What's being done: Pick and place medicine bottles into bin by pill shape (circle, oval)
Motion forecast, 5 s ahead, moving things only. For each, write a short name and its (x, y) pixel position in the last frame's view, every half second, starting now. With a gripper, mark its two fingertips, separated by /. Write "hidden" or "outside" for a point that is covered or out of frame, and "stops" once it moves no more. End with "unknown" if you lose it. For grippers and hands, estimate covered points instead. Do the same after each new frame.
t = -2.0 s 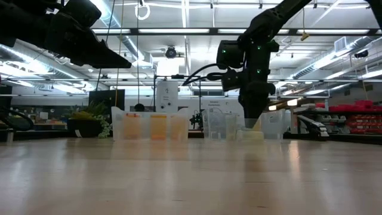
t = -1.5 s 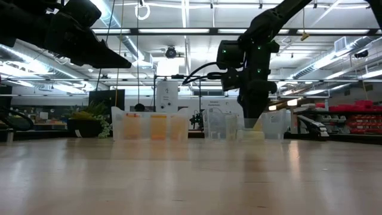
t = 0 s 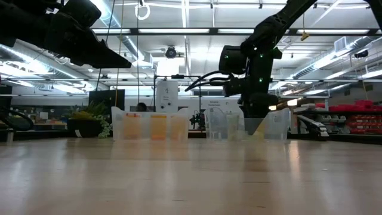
yellow pill bottle with white cap: (251, 136) (251, 136) (251, 136) (252, 136) (254, 135) (256, 128) (255, 112) (231, 66) (190, 29) (166, 16) (158, 8)
robot's left gripper: (131, 65)/(127, 63) (131, 65)/(127, 63) (131, 64)/(128, 62) (131, 64)/(128, 62) (131, 64)/(128, 62) (131, 64)/(128, 62) (131, 65)/(128, 62) (132, 62)/(129, 59) (141, 41)/(140, 37) (144, 18)/(145, 13) (145, 17)/(144, 10)
robot's right gripper: (250, 134)/(247, 133) (250, 135)/(247, 133) (256, 142)/(252, 140) (256, 142)/(254, 140) (262, 138)/(259, 137) (268, 136)/(265, 135) (266, 118)/(263, 118) (237, 70)/(236, 73) (190, 33)/(191, 37) (166, 25)/(167, 28) (155, 15)/(157, 18)

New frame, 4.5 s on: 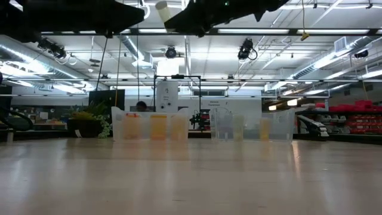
yellow pill bottle with white cap: (166, 16) (158, 8) (151, 15) (152, 16) (152, 13) (152, 17) (152, 16) (152, 16) (152, 16) (153, 18) (154, 22)
robot's left gripper: (144, 18)/(145, 13) (145, 17)/(144, 10) (152, 22)/(150, 15) (162, 24)/(162, 18) (161, 15)/(160, 9) (161, 15)/(161, 7) (161, 17)/(161, 11) (161, 16)/(161, 12) (161, 15)/(161, 13) stops
robot's right gripper: (166, 25)/(167, 28) (155, 15)/(157, 18) (149, 23)/(151, 26) (150, 24)/(152, 26) (149, 22)/(151, 25) (150, 28)/(152, 31) (150, 28)/(152, 31) (150, 28)/(152, 30) (150, 28)/(152, 30) (153, 35)/(155, 37) (158, 42)/(161, 45)

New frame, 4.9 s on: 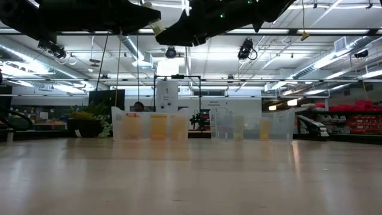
yellow pill bottle with white cap: (154, 19) (153, 38) (149, 69) (156, 99) (166, 119) (181, 129) stops
robot's left gripper: (161, 17)/(161, 14) (161, 35)/(161, 34) (157, 68)/(156, 65) (165, 102)/(164, 100) (173, 118)/(173, 116) (191, 130)/(191, 130) (188, 134)/(188, 135) (189, 133)/(188, 134) (186, 135)/(184, 138) (180, 134)/(177, 137) (162, 129)/(154, 133)
robot's right gripper: (157, 40)/(160, 43) (168, 51)/(171, 54) (177, 63)/(179, 66) (188, 75)/(189, 78) (189, 76)/(189, 79) (189, 76)/(189, 79) (189, 75)/(189, 79) (188, 73)/(188, 77) (188, 72)/(187, 76) (188, 61)/(185, 67) (179, 71)/(178, 75)

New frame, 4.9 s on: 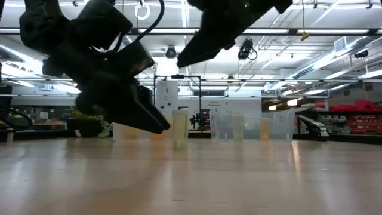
yellow pill bottle with white cap: (180, 130) (180, 130) (180, 130) (180, 130) (180, 130) (180, 130) (180, 130) (180, 130) (181, 128) (183, 124) (189, 118)
robot's left gripper: (168, 128)/(161, 132) (146, 116)/(137, 117) (138, 114)/(131, 116) (132, 123)/(126, 126) (126, 106)/(119, 107) (115, 103)/(108, 104) stops
robot's right gripper: (180, 62)/(179, 67) (176, 83)/(176, 86) (163, 63)/(166, 68) (164, 67)/(167, 72) (155, 41)/(159, 48) (148, 69)/(152, 73) (156, 106)/(160, 108) (173, 121)/(173, 121) (175, 122)/(175, 121) (175, 122)/(175, 122) (181, 107)/(181, 106)

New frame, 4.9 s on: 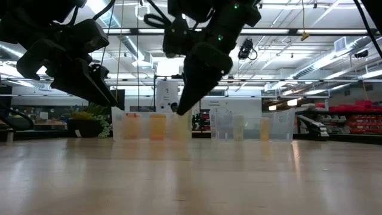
yellow pill bottle with white cap: (185, 121) (204, 107) (224, 93) (242, 103) (253, 117) (253, 128) stops
robot's right gripper: (179, 114)/(179, 114) (197, 80)/(197, 80) (218, 88)/(218, 87) (242, 86)/(243, 86) (248, 116)/(250, 116) (248, 125)/(250, 125) (248, 126)/(250, 125) (242, 120)/(246, 120) (244, 111)/(247, 112) (242, 78)/(242, 82) (259, 45)/(254, 53)

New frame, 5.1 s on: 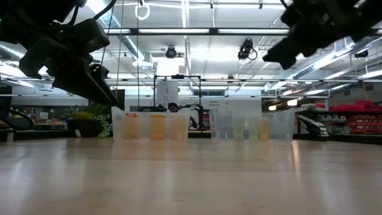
robot's left gripper: (116, 103)/(109, 103) (116, 103)/(109, 103) (132, 78)/(131, 78) (111, 19)/(107, 12) (98, 33)/(93, 26) (100, 45)/(98, 40) (96, 48)/(88, 43) (97, 42)/(89, 38) stops
robot's right gripper: (266, 52)/(261, 58) (298, 66)/(292, 70) (305, 77)/(299, 80) (302, 72)/(298, 74) stops

